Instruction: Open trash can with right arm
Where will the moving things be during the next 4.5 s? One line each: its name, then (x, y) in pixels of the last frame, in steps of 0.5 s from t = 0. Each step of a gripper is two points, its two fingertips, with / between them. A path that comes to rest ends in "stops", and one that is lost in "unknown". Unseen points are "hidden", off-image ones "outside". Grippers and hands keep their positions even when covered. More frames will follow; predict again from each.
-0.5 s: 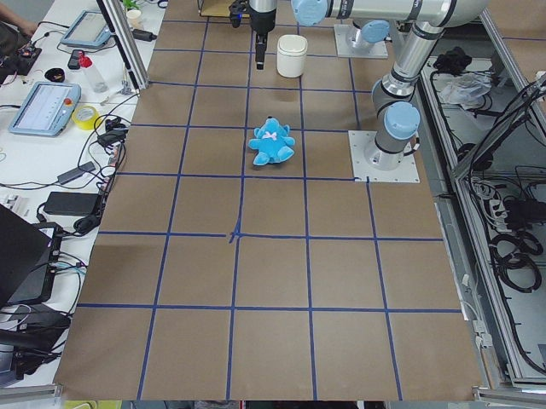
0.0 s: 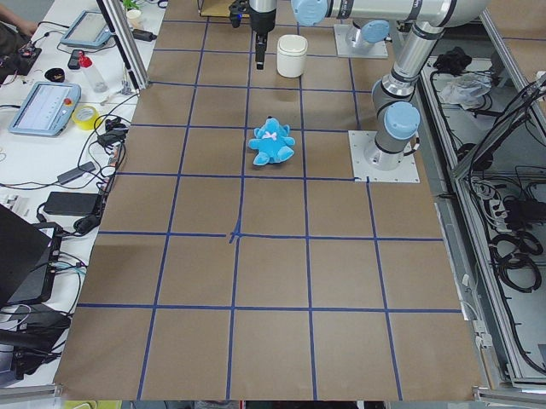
right gripper: outside outside outside (282, 15)/(282, 13) (286, 36)/(286, 34) (285, 32)/(285, 30) (284, 27)/(284, 25) outside outside outside

